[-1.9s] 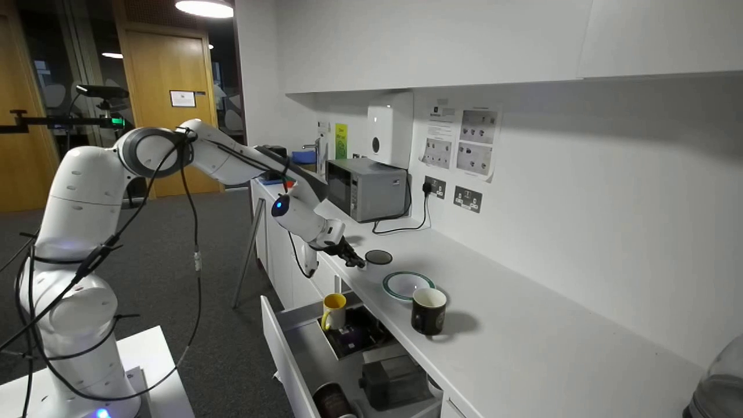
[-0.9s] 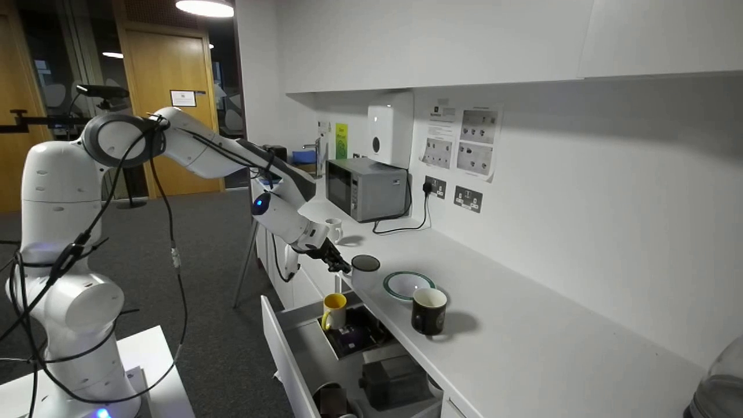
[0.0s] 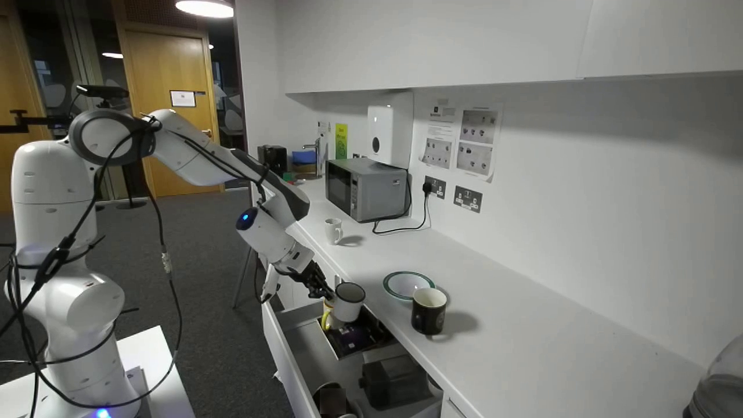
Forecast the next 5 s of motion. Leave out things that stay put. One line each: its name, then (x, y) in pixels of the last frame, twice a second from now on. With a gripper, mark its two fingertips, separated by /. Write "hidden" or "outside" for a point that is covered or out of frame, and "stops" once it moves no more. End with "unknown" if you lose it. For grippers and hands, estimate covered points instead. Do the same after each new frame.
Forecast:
white mug with dark rim: (347, 302) (343, 306) (340, 312) (338, 319) (339, 322) (341, 321) (344, 320) (348, 318) (348, 320) stops
gripper: (332, 299)/(332, 296) (328, 303)/(328, 299) (325, 306)/(325, 303) (321, 320)/(321, 316) (326, 314)/(326, 310) (325, 320)/(326, 316) (328, 322)/(328, 319) stops

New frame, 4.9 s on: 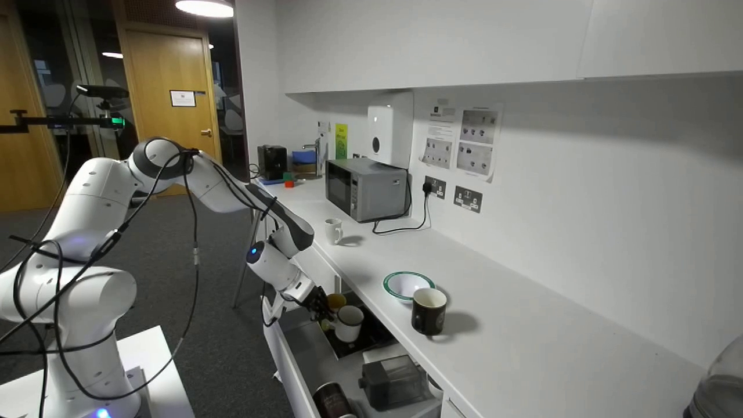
gripper: (333, 320)/(334, 317) (330, 324)/(331, 321) (329, 328)/(329, 325) (328, 333)/(329, 320) (327, 337)/(329, 314) (332, 333)/(334, 311) (339, 329)/(340, 307) (340, 331)/(337, 310) (333, 339)/(326, 318) (328, 335)/(326, 311) (326, 324)/(328, 300)

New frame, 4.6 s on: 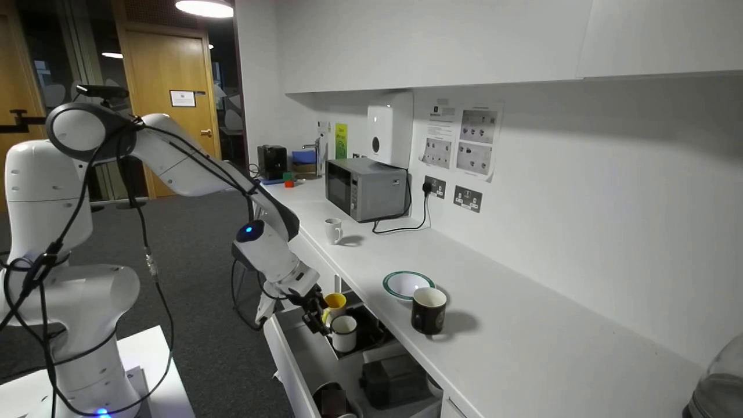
gripper: (327, 334)/(327, 309) (325, 324)/(328, 299) (325, 324)/(328, 299) (326, 318)/(329, 294) (323, 314)/(328, 291) (321, 314)/(328, 290) (326, 308)/(333, 284) (336, 297)/(343, 273) (346, 293)/(353, 270) (359, 294)/(365, 271) (368, 295)/(374, 271)

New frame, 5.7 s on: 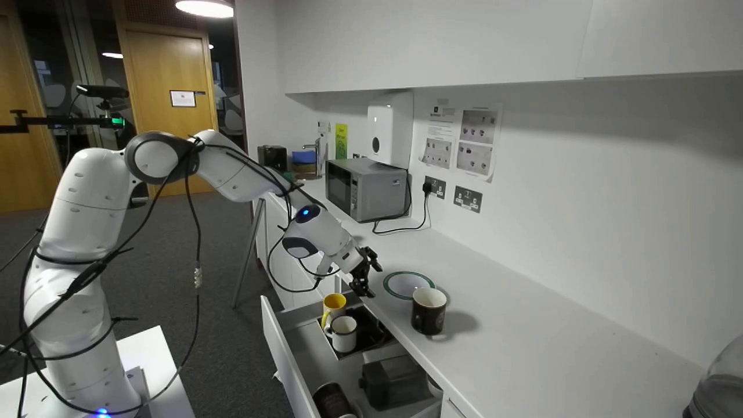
gripper: (374, 296)/(381, 272) (380, 303)/(387, 278) (384, 303)/(392, 279) (387, 298)/(395, 274) (390, 295)/(395, 277) (393, 289)/(395, 284) (393, 289)/(395, 283) (387, 281)/(389, 276) (383, 266)/(385, 260) (377, 272)/(379, 266) (372, 280)/(375, 272)

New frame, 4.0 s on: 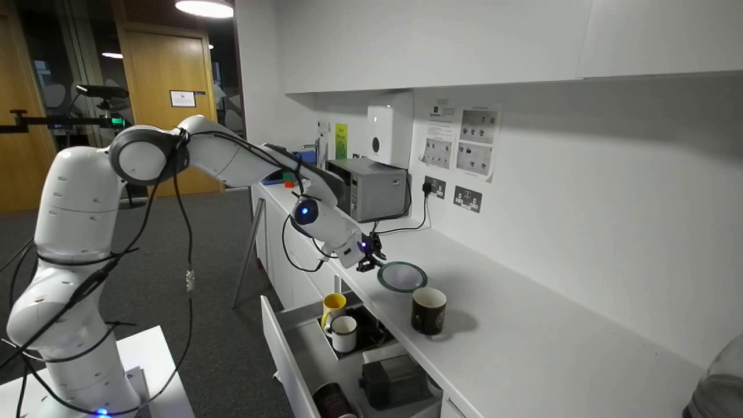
gripper: (383, 266)/(385, 260) (377, 272)/(379, 266) (372, 280)/(375, 272) (366, 289)/(374, 267) (365, 291)/(374, 265) (366, 289)/(375, 263) (370, 285)/(379, 259) (374, 288)/(382, 262) (378, 287)/(384, 268) (383, 281)/(384, 276) (386, 274)/(387, 272)

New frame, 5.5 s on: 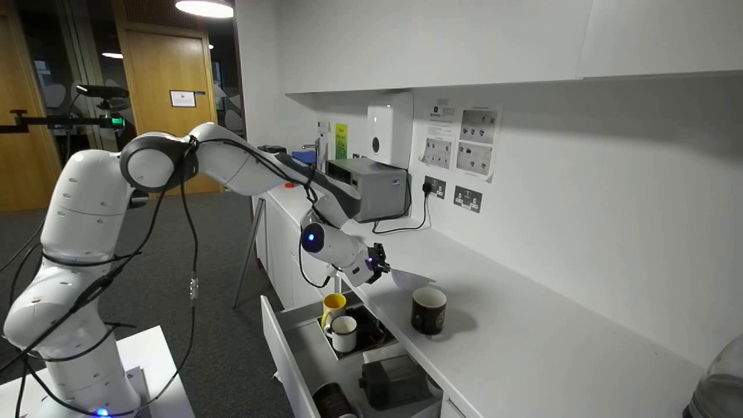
white bowl with green rim: (410, 279) (404, 283) (392, 286) (379, 287) (369, 285) (362, 284) (359, 290) (357, 300) (355, 309) (347, 323) (339, 331)
gripper: (388, 271)/(388, 270) (383, 275)/(383, 274) (368, 278)/(368, 276) (357, 277)/(358, 276) (349, 275)/(349, 274) (342, 278)/(342, 276) (338, 281)/(339, 280) (335, 295)/(336, 294) (330, 305)/(331, 304) (326, 313)/(326, 311) (315, 322)/(315, 321)

